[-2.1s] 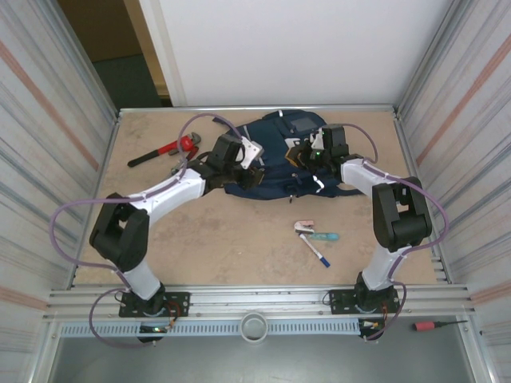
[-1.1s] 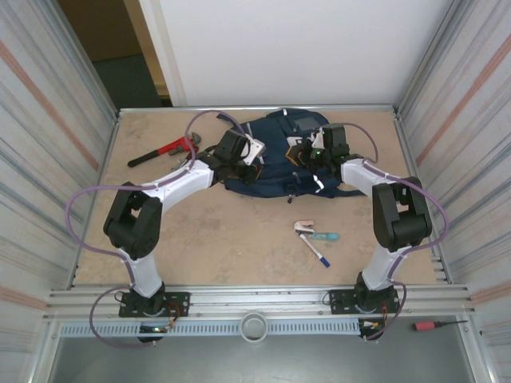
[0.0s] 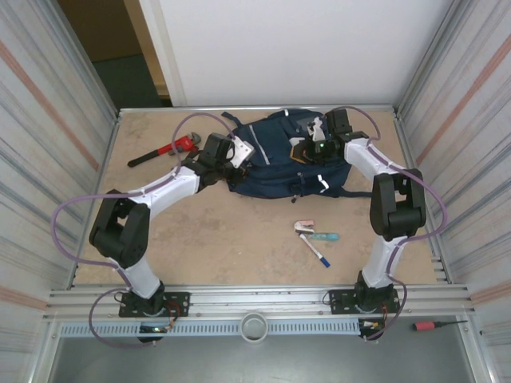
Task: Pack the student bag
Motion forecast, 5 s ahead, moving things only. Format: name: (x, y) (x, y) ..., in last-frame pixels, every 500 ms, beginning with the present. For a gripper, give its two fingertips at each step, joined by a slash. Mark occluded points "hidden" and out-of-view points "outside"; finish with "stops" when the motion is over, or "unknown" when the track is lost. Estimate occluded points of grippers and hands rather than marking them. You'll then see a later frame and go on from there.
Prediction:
left gripper: (239, 180)/(243, 177) (248, 184)/(252, 182) (255, 191)/(260, 188) (255, 191)/(260, 188) (248, 184)/(252, 182) (244, 184)/(248, 181) (250, 191)/(255, 189) (250, 192)/(255, 190) (252, 194)/(257, 192) (246, 187)/(250, 185) (231, 187)/(235, 185)
right gripper: (290, 155)/(291, 158) (290, 149)/(291, 152) (291, 165)/(291, 175) (280, 169)/(295, 186) (289, 176)/(291, 179) (301, 175)/(303, 178) (300, 171)/(302, 179) (295, 174)/(297, 179) (293, 175)/(295, 178) (298, 175)/(300, 178) (297, 173)/(298, 176)

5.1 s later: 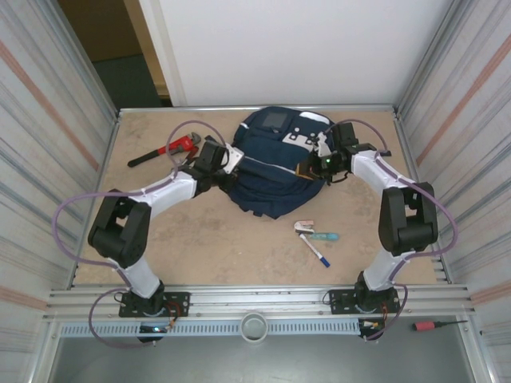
left gripper: (228, 188)/(232, 185) (224, 193)/(228, 190) (225, 184)/(229, 181) (235, 184)/(239, 181) (255, 200)/(259, 195) (259, 186)/(262, 183) (258, 177)/(261, 174) (257, 174)/(259, 172) (257, 174)/(259, 172) (257, 173)/(260, 170) (259, 162)/(262, 160)
right gripper: (296, 172)/(298, 176) (297, 175)/(299, 178) (301, 176)/(303, 179) (301, 176)/(302, 179) (299, 172)/(301, 176) (299, 172)/(301, 176) (295, 191)/(295, 204) (286, 211)/(287, 226) (284, 215)/(285, 229) (285, 218)/(285, 229) (276, 200)/(277, 210)

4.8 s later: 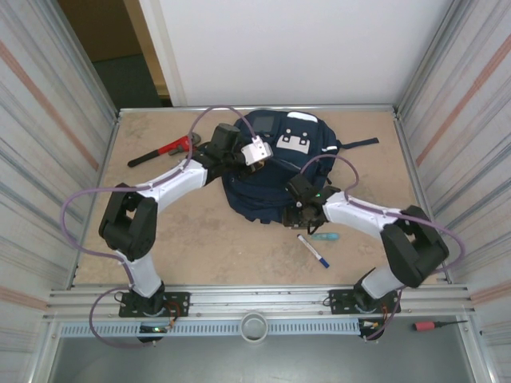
navy blue backpack: (278, 165) (274, 169) (273, 169) (284, 184) (282, 185) (269, 173) (266, 170) stops
small pink and white stapler: (299, 221) hidden hidden (271, 188) (263, 180) (251, 168) (248, 165) stops
white marker with blue cap: (313, 251) (315, 249) (315, 249) (315, 250) (312, 246) (307, 239) (307, 238) (307, 238) (307, 238) (305, 238) (297, 243)
left gripper: (259, 168)/(261, 166) (260, 154)/(263, 151) (259, 148)/(262, 144) (264, 157)/(267, 154) (260, 157)/(263, 154) (248, 147)/(252, 144) stops
right gripper: (284, 215)/(285, 225) (264, 178)/(265, 189) (252, 162)/(254, 173) (263, 184)/(265, 197) (265, 189)/(267, 204) (254, 172)/(255, 188) (262, 188)/(264, 204) (275, 211)/(278, 228) (299, 227)/(291, 243) (298, 232)/(292, 241) (295, 241)/(291, 247)

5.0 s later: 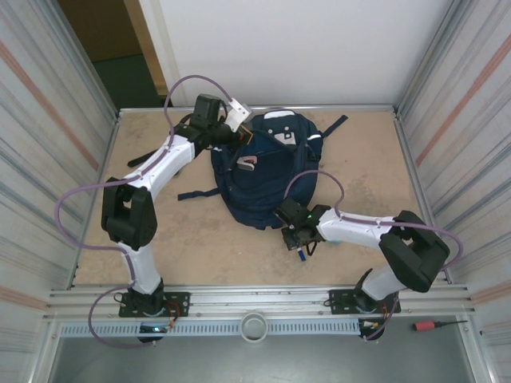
navy blue backpack: (266, 168) (266, 168) (266, 168) (266, 168) (280, 182) (286, 188) (273, 174) (268, 170) stops
small pink and white stapler: (247, 163) (247, 163) (248, 163) (249, 163) (262, 178) (268, 184) (253, 171) (248, 164) stops
white marker with blue cap: (297, 243) (287, 207) (262, 171) (268, 166) (278, 179) (285, 185) (270, 171) (263, 166) stops
teal highlighter: (327, 238) (327, 238) (327, 238) (327, 238) (331, 239) (344, 241) (347, 241) (347, 241) (347, 241) (347, 241) (320, 217)
left gripper: (246, 145)/(249, 142) (248, 146)/(251, 143) (250, 147)/(253, 144) (253, 148)/(256, 144) (261, 157)/(264, 154) (265, 161)/(268, 158) (251, 149)/(254, 145) stops
right gripper: (295, 241)/(291, 247) (283, 204)/(285, 211) (259, 165)/(260, 170) (267, 157)/(266, 162) (275, 170)/(273, 179) (280, 176)/(277, 190) (272, 164)/(271, 180) (302, 173)/(303, 189) (322, 211)/(339, 231) (336, 235)/(356, 252) (314, 213)/(319, 222)

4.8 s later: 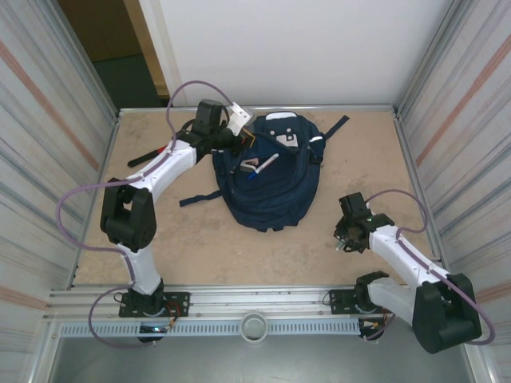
navy blue backpack: (268, 170) (268, 170) (268, 170) (269, 170) (270, 171) (270, 171) (277, 169) (283, 167) (290, 165) (292, 165) (294, 165)
teal highlighter: (347, 240) (280, 181) (272, 171) (268, 166) (269, 169) hidden hidden hidden hidden hidden hidden
left gripper: (248, 148)/(252, 144) (251, 149)/(254, 146) (252, 150)/(255, 147) (255, 159)/(259, 155) (261, 178)/(266, 174) (232, 163)/(234, 149) (245, 176)/(247, 166) (257, 190)/(259, 183) (269, 203)/(272, 200) (272, 200)/(275, 197) (274, 196)/(278, 193)
right gripper: (339, 237)/(348, 247) (277, 178)/(276, 185) (270, 164)/(267, 172) (277, 160)/(274, 168) (307, 169)/(303, 180) (311, 177)/(308, 185) (317, 176)/(314, 184) (322, 174)/(319, 184) (327, 172)/(325, 183) (326, 166)/(324, 176) (325, 160)/(322, 170)

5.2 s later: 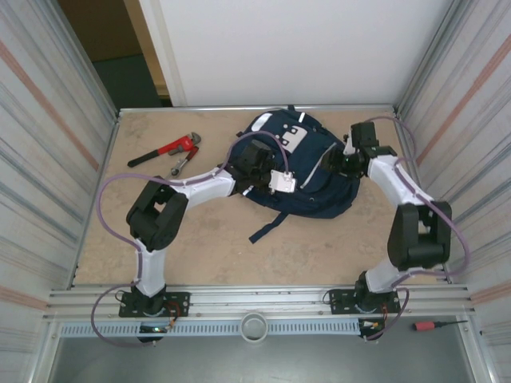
navy blue backpack: (295, 164) (294, 166) (293, 167) (291, 166) (291, 165) (290, 165) (289, 165) (288, 164) stops
right gripper: (324, 157)/(322, 168) (295, 188)/(295, 200) (283, 191)/(285, 203) (283, 187)/(285, 192) (284, 186)/(286, 190) (298, 191)/(299, 195) (295, 196)/(295, 204) (287, 196)/(288, 205) (287, 193)/(288, 201) (290, 191)/(291, 197) (304, 191)/(304, 199)

